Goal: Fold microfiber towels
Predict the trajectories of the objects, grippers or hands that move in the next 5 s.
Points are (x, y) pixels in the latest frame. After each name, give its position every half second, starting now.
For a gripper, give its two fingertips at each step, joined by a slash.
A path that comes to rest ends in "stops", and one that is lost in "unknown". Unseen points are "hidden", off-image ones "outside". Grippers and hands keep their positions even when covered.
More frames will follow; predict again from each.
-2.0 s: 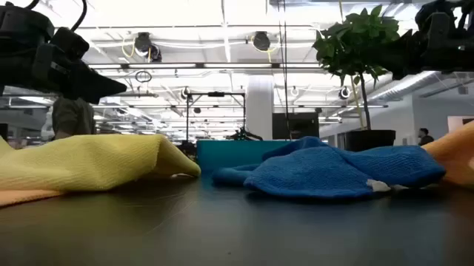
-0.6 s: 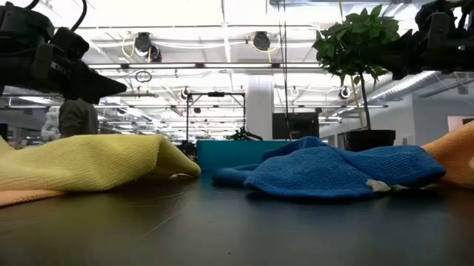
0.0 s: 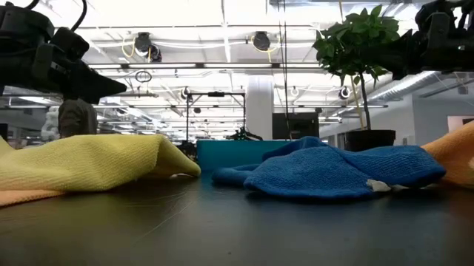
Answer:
right gripper: (357, 56)/(355, 53) (357, 56)/(355, 53) (357, 56)/(355, 53) (357, 56)/(355, 53) (357, 56)/(355, 53) (357, 56)/(355, 53) (357, 56)/(355, 53) (359, 54)/(357, 51) (362, 51)/(360, 48) (364, 45)/(362, 42) (349, 54)/(347, 50)

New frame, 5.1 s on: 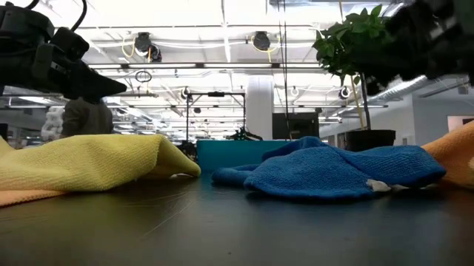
yellow microfiber towel: (89, 163) (89, 163) (89, 163) (89, 163) (89, 163) (88, 163) (98, 159) (136, 140) (156, 136) (178, 132) (209, 124)
left gripper: (126, 87)/(124, 89) (126, 87)/(124, 89) (126, 87)/(124, 89) (126, 87)/(124, 89) (126, 87)/(124, 89) (126, 87)/(124, 89) (126, 82)/(125, 85) (127, 64)/(126, 66) outside outside (59, 81)/(63, 77)
right gripper: (344, 58)/(342, 54) (292, 47)/(291, 42) (233, 79)/(232, 72) (200, 140)/(199, 133) (193, 161)/(195, 157) (188, 164)/(190, 166) (194, 131)/(196, 133) (234, 66)/(235, 69) (260, 59)/(261, 63) (292, 49)/(294, 52) (353, 21)/(355, 27)

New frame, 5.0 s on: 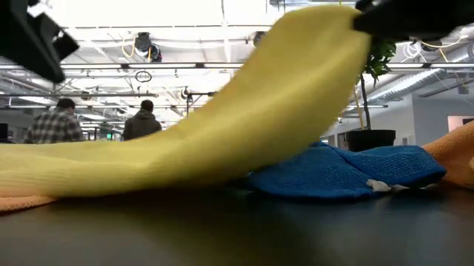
yellow microfiber towel: (209, 124) (226, 132) (238, 121) (315, 118) (315, 118) (315, 118) (310, 120) (305, 122) (259, 103) (167, 85) (133, 81)
blue microfiber towel: (330, 168) (334, 168) (338, 168) (341, 169) (341, 169) (341, 169) (341, 169) (341, 169) (318, 172) (262, 173) (250, 174)
orange microfiber towel: (39, 190) (39, 190) (41, 183) (51, 174) (53, 171) stops
left gripper: (59, 81)/(63, 77) (22, 132)/(30, 129) outside outside (85, 99)/(85, 96) (207, 140)/(193, 149) (218, 143)/(208, 148) (230, 145)/(224, 146) (174, 44)/(167, 46) outside outside
right gripper: (353, 21)/(355, 27) (413, 47)/(416, 54) outside outside outside outside outside outside outside (315, 69)/(318, 72) (257, 132)/(265, 134)

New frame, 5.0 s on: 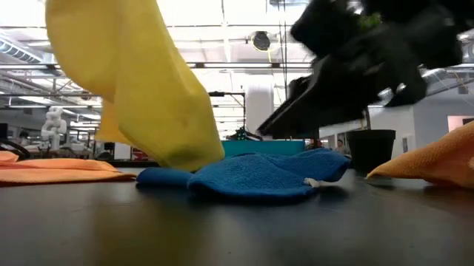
yellow microfiber towel: (133, 81) (138, 89) (130, 90) (136, 89) (117, 96) (89, 155) (126, 180) (126, 181) (126, 181) (131, 160) (131, 119)
blue microfiber towel: (250, 174) (261, 172) (265, 171) (267, 173) (320, 170) stops
right gripper: (257, 132)/(265, 134) (297, 163)/(305, 166) (313, 122)/(317, 124) (298, 164)/(307, 167) (343, 158)/(352, 161) (287, 71)/(291, 75) (215, 109)/(220, 120) (128, 131)/(142, 137) (129, 148)/(137, 152) (145, 113)/(150, 115) (218, 24)/(223, 26)

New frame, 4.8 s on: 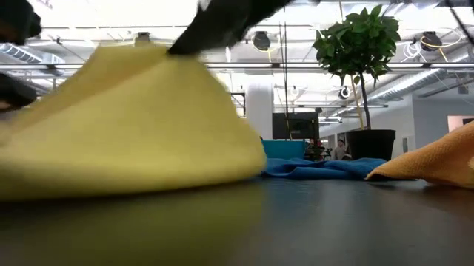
yellow microfiber towel: (137, 133) (139, 101) (225, 68) (218, 104) (210, 140) (204, 171) stops
left gripper: outside (82, 24)/(76, 24) (135, 5)/(130, 6) outside outside outside outside outside outside outside outside
right gripper: (167, 51)/(173, 53) (261, 0)/(267, 2) outside outside outside (387, 106)/(396, 109) (364, 65)/(377, 79) (359, 66)/(375, 76) (369, 79)/(414, 74) (365, 80)/(407, 76) (365, 96)/(411, 93)

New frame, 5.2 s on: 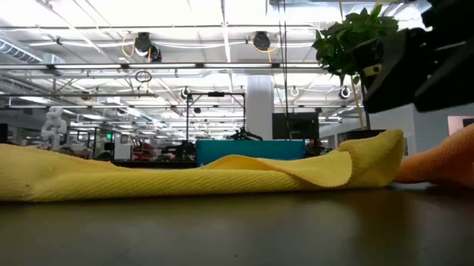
yellow microfiber towel: (202, 173) (205, 174) (205, 174) (205, 174) (205, 175) (203, 177) (204, 177) (205, 177) (209, 159) (204, 129) (194, 100)
right gripper: (367, 109)/(418, 108) (364, 123)/(414, 125) (362, 122)/(413, 122) (364, 94)/(406, 92) (378, 102)/(441, 102) (330, 133)/(371, 145) (349, 157)/(391, 172) (360, 157)/(406, 173) (342, 83)/(363, 92) (332, 38)/(337, 43) outside

